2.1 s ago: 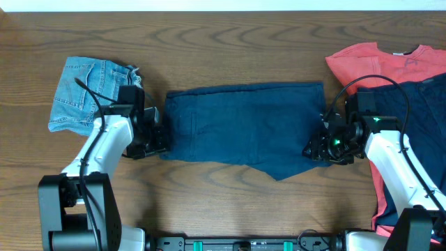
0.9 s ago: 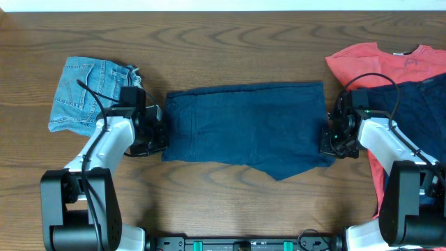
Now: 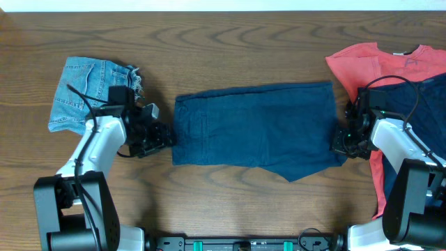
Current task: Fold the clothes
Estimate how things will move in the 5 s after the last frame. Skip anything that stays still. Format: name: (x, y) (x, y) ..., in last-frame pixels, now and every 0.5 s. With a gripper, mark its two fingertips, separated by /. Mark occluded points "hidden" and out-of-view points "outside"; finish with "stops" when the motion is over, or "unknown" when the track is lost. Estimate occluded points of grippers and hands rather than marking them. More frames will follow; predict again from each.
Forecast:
robot's left gripper: (160, 147)/(175, 142) (174, 152)/(176, 151) (162, 128)/(162, 127) (170, 155)/(181, 150) (174, 151)/(174, 151) (167, 141)/(167, 141) (163, 145)/(178, 139) (167, 140)/(178, 138) (168, 140)/(177, 138) (171, 133)/(171, 133) (163, 140)/(174, 136)
robot's right gripper: (338, 150)/(338, 150) (337, 149)/(337, 149) (337, 149)/(337, 149) (337, 149)/(337, 149) (337, 149)/(337, 149) (334, 149)/(336, 150) (324, 132)/(342, 138) (290, 180)/(302, 184) (285, 168)/(289, 171) (292, 188)/(292, 188) (293, 178)/(303, 181)

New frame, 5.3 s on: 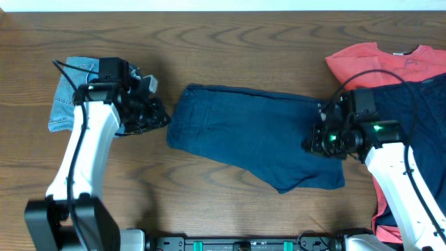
navy blue shorts: (259, 135) (258, 136) (256, 138) (253, 140) (250, 142) (249, 142) (248, 142) (251, 139) (264, 122) stops
robot's left gripper: (165, 120)/(171, 119) (211, 153)/(212, 153) (187, 150)/(188, 150) (206, 136)/(212, 136) (205, 152)/(211, 152) (203, 142)/(213, 142) (160, 124)/(180, 120) (154, 126)/(176, 121) (177, 140)/(191, 137) (185, 160)/(187, 160) (173, 150)/(175, 149)
robot's right gripper: (302, 144)/(302, 144) (298, 164)/(298, 164) (318, 174)/(318, 174) (295, 118)/(295, 118) (320, 123)/(320, 123) (320, 128)/(320, 128) (269, 160)/(271, 160) (287, 172)/(288, 172) (302, 143)/(305, 144) (268, 144)/(269, 144) (282, 149)/(282, 149)

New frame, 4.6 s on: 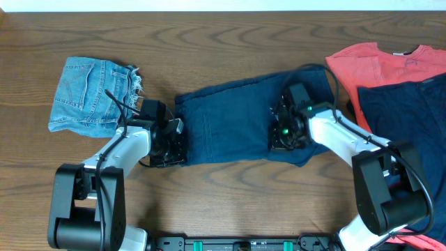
navy blue shorts: (264, 120) (266, 119) (265, 118) (264, 118) (266, 120) (270, 126) (279, 123) (275, 132) (226, 143) (220, 141) (221, 143)
robot's left gripper: (184, 160)/(186, 159) (175, 135)/(177, 135) (193, 119)/(195, 119) (166, 117)/(175, 114) (163, 129)/(182, 122) (183, 138)/(202, 130) (208, 133)/(215, 130) (200, 149)/(201, 148) (156, 124)/(157, 124) (165, 125)/(166, 125) (159, 132)/(160, 131)
robot's right gripper: (269, 146)/(270, 147) (283, 149)/(283, 149) (283, 149)/(283, 149) (283, 150)/(283, 150) (284, 154)/(287, 155) (285, 146)/(291, 146) (284, 153)/(287, 154) (286, 157)/(288, 157) (288, 142)/(292, 143) (287, 140)/(290, 140) (284, 158)/(285, 158)

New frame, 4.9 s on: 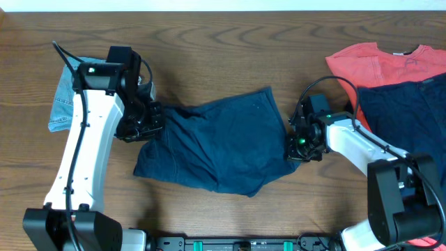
navy blue shorts: (219, 144) (229, 140) (244, 140) (255, 140) (259, 139) (262, 139) (261, 138) (267, 135) (286, 135) (287, 135) (291, 140)
robot's left gripper: (160, 134)/(161, 134) (190, 119)/(191, 119) (249, 122)/(250, 122) (273, 120)/(275, 120) (274, 125)/(287, 126) (240, 111)/(259, 114) (218, 109)/(238, 111) (218, 110)/(238, 113) (218, 110)/(239, 114) (226, 114)/(239, 116) (237, 124)/(244, 125)
robot's right gripper: (285, 158)/(286, 158) (284, 158)/(285, 158) (284, 158)/(285, 158) (284, 158)/(285, 158) (283, 162)/(290, 163) (298, 140)/(314, 144) (278, 140)/(288, 142) (288, 114)/(288, 114) (313, 134)/(332, 136) (317, 127)/(327, 128) (305, 160)/(305, 160)

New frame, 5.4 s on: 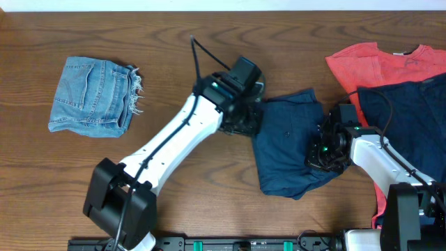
navy blue shorts: (294, 144) (291, 141) (286, 139) (284, 138) (285, 139) (287, 142) (287, 144) (273, 149) (264, 151) (254, 153) (248, 156)
robot's left gripper: (249, 126)/(262, 129) (268, 138)/(269, 138) (236, 115)/(241, 116) (260, 135)/(262, 135) (251, 175)/(252, 175) (244, 153)/(245, 153) (274, 167)/(274, 167) (245, 175)/(246, 174) (221, 168)/(222, 168) (219, 158)/(223, 158) (216, 180)/(218, 179)
robot's right gripper: (308, 163)/(308, 164) (308, 163)/(308, 163) (298, 158)/(301, 159) (303, 146)/(303, 146) (312, 160)/(312, 160) (314, 164)/(314, 164) (314, 164)/(314, 164) (316, 166)/(316, 166) (288, 136)/(288, 136) (278, 162)/(278, 162) (281, 166)/(281, 166)

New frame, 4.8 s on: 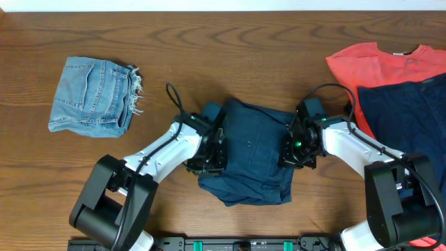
navy blue shorts: (249, 155) (246, 158) (246, 158) (255, 155) (255, 153) (248, 146) (249, 146) (250, 146) (255, 146) (255, 153) (249, 165)
robot's left gripper: (218, 174)/(223, 173) (203, 180)/(204, 180) (210, 139)/(213, 139) (219, 166)/(228, 167) (216, 157)/(216, 157) (205, 116)/(211, 116) (188, 151)/(217, 146) (197, 162)/(224, 152) (216, 155)/(240, 148) (237, 153)/(238, 153) (210, 139)/(212, 138)
robot's right gripper: (280, 164)/(280, 164) (291, 156)/(291, 156) (279, 133)/(279, 133) (293, 142)/(293, 142) (304, 159)/(304, 159) (278, 135)/(281, 135) (281, 149)/(282, 149) (280, 149)/(281, 149) (280, 149)/(281, 149) (281, 150)/(281, 150) (285, 139)/(287, 139)

